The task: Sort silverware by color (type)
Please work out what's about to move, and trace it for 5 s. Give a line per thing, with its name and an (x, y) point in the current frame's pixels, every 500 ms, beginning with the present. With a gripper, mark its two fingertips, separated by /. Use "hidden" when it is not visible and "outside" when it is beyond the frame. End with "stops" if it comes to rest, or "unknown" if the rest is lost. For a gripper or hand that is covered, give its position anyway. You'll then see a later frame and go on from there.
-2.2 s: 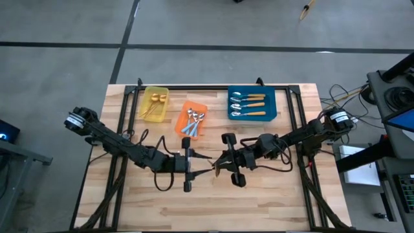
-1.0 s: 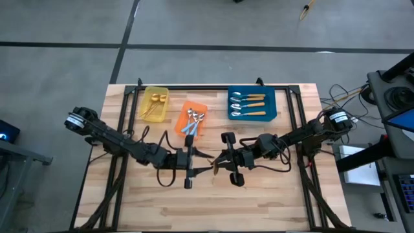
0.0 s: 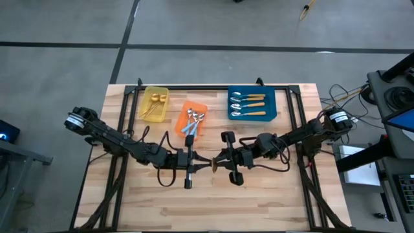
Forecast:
gold spoon: (214, 165) (213, 161) (212, 151) (206, 139) (191, 123) (179, 113) (166, 102) (155, 100) (147, 104) stops
robot's left gripper: (215, 161)/(215, 161) (215, 160)/(215, 160) (210, 151)/(210, 151) (204, 143)/(204, 143) (187, 124)/(187, 124) (175, 109)/(175, 109) (162, 101)/(162, 101) (149, 104)/(149, 105) stops
robot's right gripper: (211, 165)/(211, 165) (210, 166)/(209, 160) (208, 155)/(208, 149) (207, 143)/(208, 137) (208, 140)/(209, 135) (209, 133)/(211, 128) (209, 131)/(211, 126) (208, 130)/(211, 126) (209, 128)/(211, 124) (209, 122)/(211, 118) (209, 119)/(211, 114)

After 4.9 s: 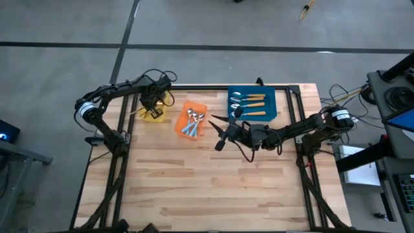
robot's right gripper: (209, 119)/(211, 115) (209, 115)/(212, 111) (211, 109)/(213, 106) stops

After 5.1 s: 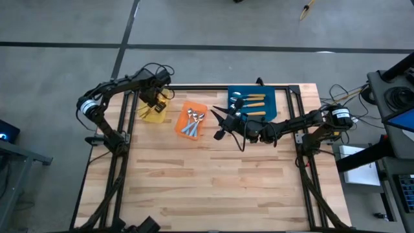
robot's left gripper: (147, 103)/(149, 105) (152, 102)/(155, 104) (163, 108)/(166, 110) (165, 120)/(166, 123) (166, 127)/(168, 131) (163, 129)/(164, 133) (161, 135)/(161, 139) (161, 136)/(161, 140) (154, 123)/(155, 125) (153, 115)/(153, 115) (149, 107)/(149, 107)
robot's right gripper: (211, 109)/(213, 106) (211, 109)/(213, 106) (211, 109)/(212, 107) (208, 114)/(209, 111) (209, 117)/(210, 114) (214, 127)/(215, 124) (216, 143)/(217, 140) (219, 143)/(220, 140) (219, 142)/(220, 139) (223, 138)/(223, 135) (225, 137)/(225, 134)

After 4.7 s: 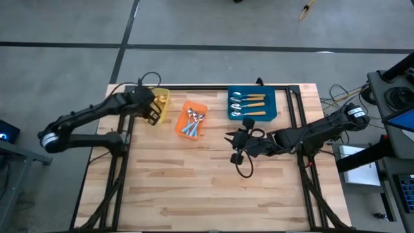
robot's left gripper: (149, 111)/(149, 111) (148, 106)/(150, 108) (144, 108)/(148, 113) (140, 109)/(144, 113) (141, 110)/(144, 114) (141, 106)/(145, 110) (138, 108)/(142, 112) (137, 111)/(140, 114) stops
robot's right gripper: (224, 137)/(225, 135) (224, 133)/(225, 130) (225, 123)/(226, 120) stops

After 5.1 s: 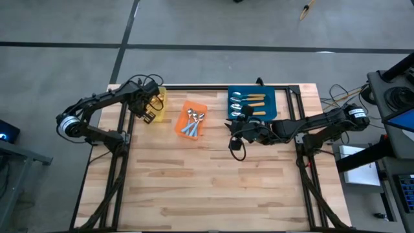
robot's left gripper: (138, 113)/(138, 114) (138, 111)/(139, 112) (140, 113)/(141, 113) (142, 114)/(142, 115) (140, 112)/(144, 115) (157, 110)/(161, 114) (166, 140)/(166, 146) (158, 137)/(158, 138) (157, 136)/(157, 136) (161, 139)/(161, 139) (161, 134)/(161, 134)
robot's right gripper: (225, 123)/(226, 120) (225, 123)/(226, 120) (225, 123)/(226, 120) (225, 122)/(226, 120) (225, 122)/(226, 120) (226, 124)/(227, 122) (230, 138)/(230, 135) (247, 134)/(247, 131) (257, 132)/(258, 129) (263, 127)/(263, 125) (264, 122)/(265, 120)

